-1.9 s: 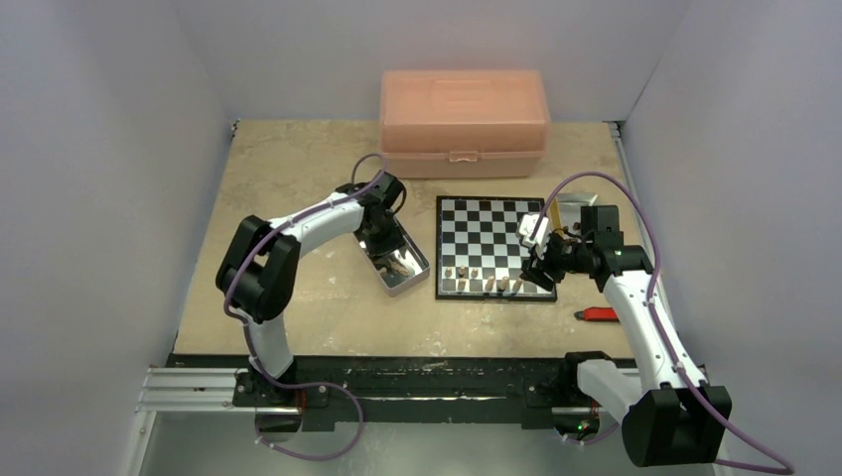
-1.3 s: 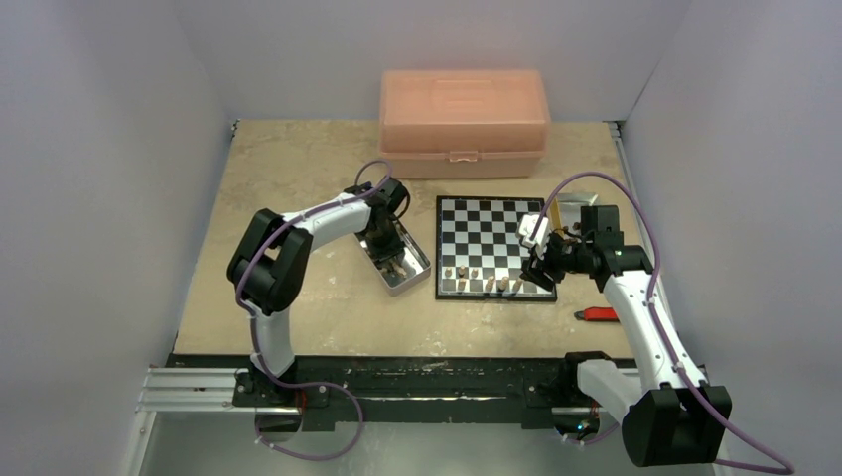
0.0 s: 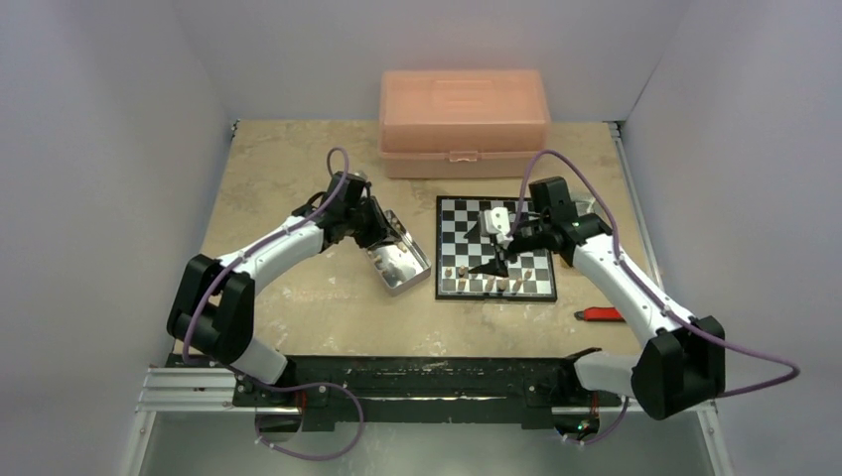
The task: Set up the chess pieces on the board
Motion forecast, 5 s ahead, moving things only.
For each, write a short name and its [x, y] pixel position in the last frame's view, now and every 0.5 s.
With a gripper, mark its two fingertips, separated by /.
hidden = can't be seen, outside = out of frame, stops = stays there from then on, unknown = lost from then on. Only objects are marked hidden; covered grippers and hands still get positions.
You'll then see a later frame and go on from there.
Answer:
light wooden chess piece: [396, 241] [410, 255] [413, 249] [412, 246] [412, 247] [412, 248] [412, 249] hidden hidden hidden hidden
robot's left gripper: [396, 241]/[398, 239] [402, 256]/[404, 253] [406, 249]/[407, 245] [407, 248]/[408, 245] [406, 251]/[407, 247] [406, 251]/[407, 247] [399, 251]/[400, 248] [393, 257]/[394, 253] [382, 261]/[390, 254] [369, 247]/[392, 235] [331, 228]/[363, 230]
robot's right gripper: [468, 272]/[464, 240] [417, 267]/[415, 238] [412, 262]/[413, 240] [411, 253]/[413, 241] [413, 251]/[414, 244] [414, 249]/[414, 249] [417, 255]/[417, 255] [425, 251]/[425, 251] [454, 264]/[454, 264] [496, 260]/[496, 260] [541, 284]/[541, 284]

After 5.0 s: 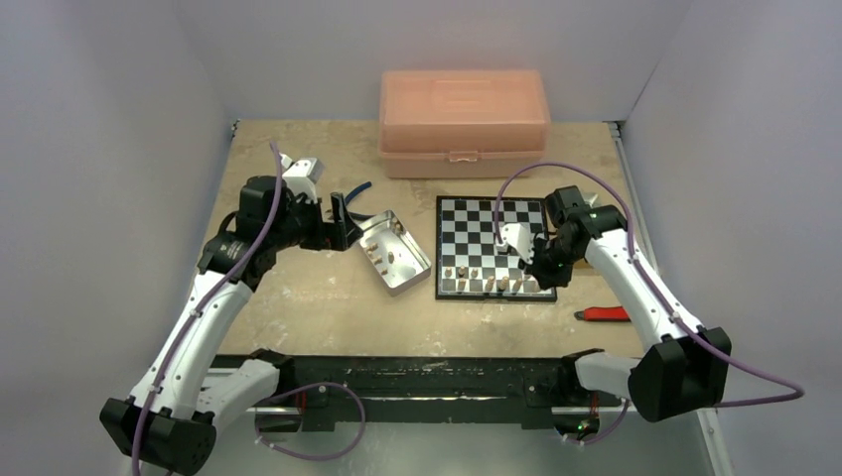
robot's left gripper: [329, 228]/[361, 232] [306, 235]/[342, 244] stops

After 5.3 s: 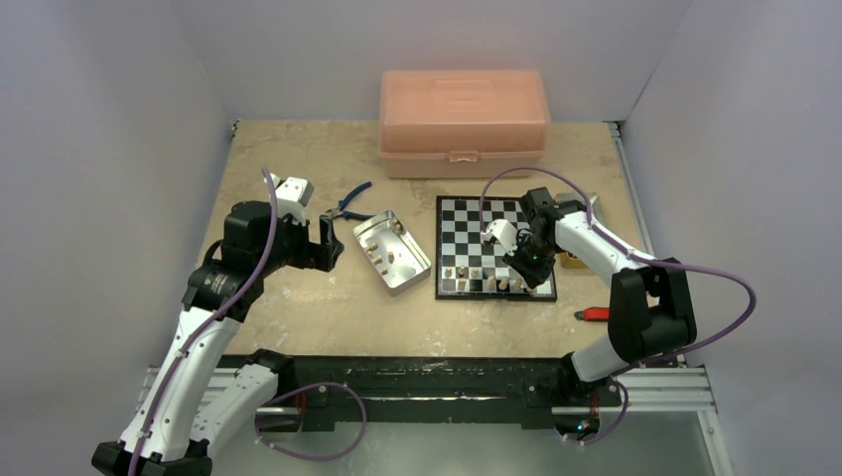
robot's left gripper: [306, 237]/[341, 246] [306, 237]/[341, 246] [306, 237]/[341, 246] [310, 239]/[347, 245] [343, 254]/[375, 258] [367, 247]/[392, 254] [384, 246]/[396, 251] [386, 253]/[396, 257] [388, 255]/[393, 258] [390, 255]/[391, 256] [393, 242]/[394, 242]
robot's right gripper: [530, 286]/[531, 283] [530, 286]/[532, 283] [528, 285]/[533, 275] [526, 266]/[533, 252] [502, 247]/[507, 227] [507, 252]/[512, 233] stops

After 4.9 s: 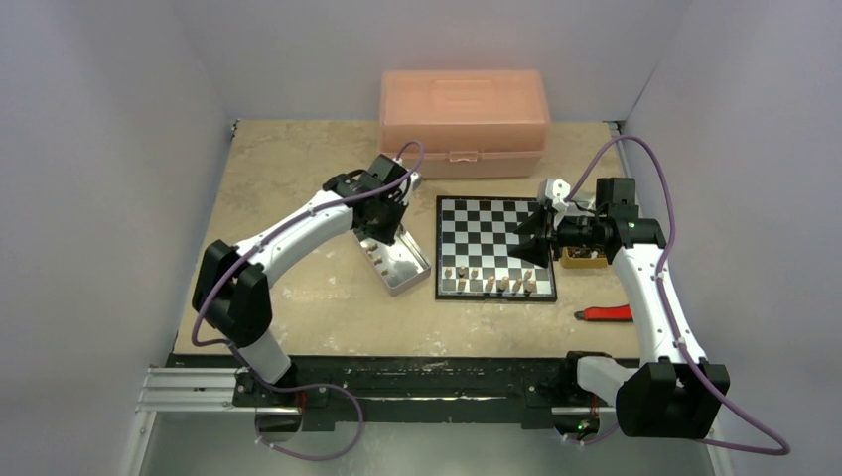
robot's left gripper: [390, 242]/[391, 243] [441, 237]/[442, 238] [477, 242]/[478, 242] [490, 255]/[490, 256] [493, 263]/[494, 263] [493, 263]/[494, 263] [490, 267]/[491, 267] stops
robot's right gripper: [508, 252]/[513, 232] [514, 244]/[521, 227] [538, 221]/[552, 210] [546, 213]/[564, 205] stops

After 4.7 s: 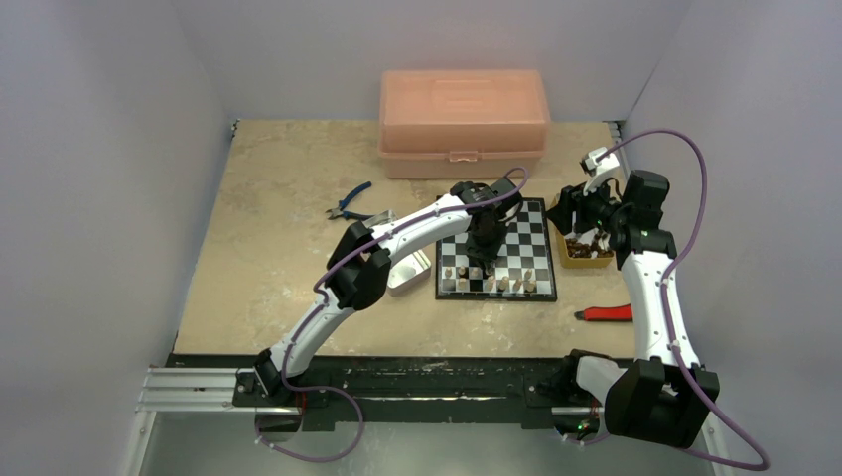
robot's left gripper: [488, 269]/[491, 270] [488, 270]/[493, 271] [489, 271]/[494, 272] [488, 270]/[495, 272] [489, 251]/[500, 254] [444, 216]/[470, 228] [339, 213]/[378, 226] [301, 235]/[341, 247] [301, 236]/[341, 249] [335, 244]/[368, 262] [383, 228]/[402, 239]
robot's right gripper: [547, 212]/[566, 203] [547, 212]/[566, 203] [547, 212]/[566, 203] [547, 212]/[566, 203] [547, 212]/[566, 203] [542, 219]/[560, 205] [550, 208]/[576, 187] [565, 190]/[604, 175] [567, 204]/[607, 190] [549, 219]/[579, 196] [538, 246]/[558, 212]

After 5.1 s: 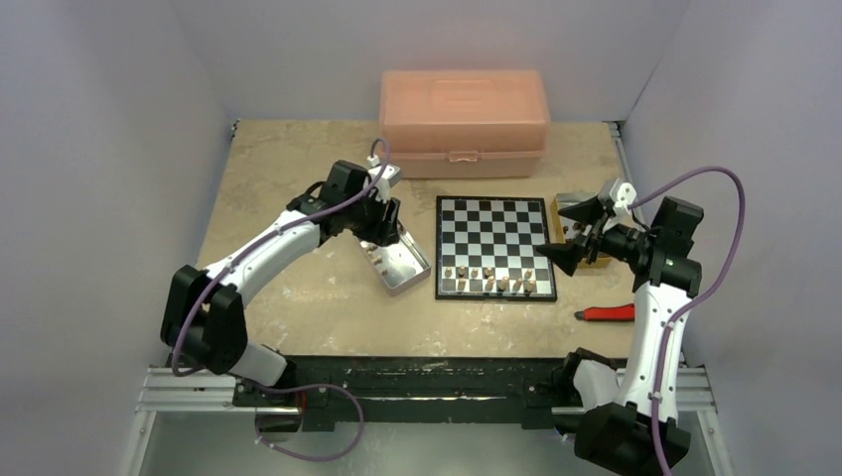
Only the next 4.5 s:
robot's left gripper: [384, 232]/[397, 239] [383, 242]/[388, 246] [381, 257]/[385, 261] [381, 254]/[386, 259] [378, 259]/[381, 262] [381, 243]/[383, 244] [380, 234]/[382, 235] [397, 238]/[398, 239] [422, 256]/[423, 257] [437, 268]/[437, 269]

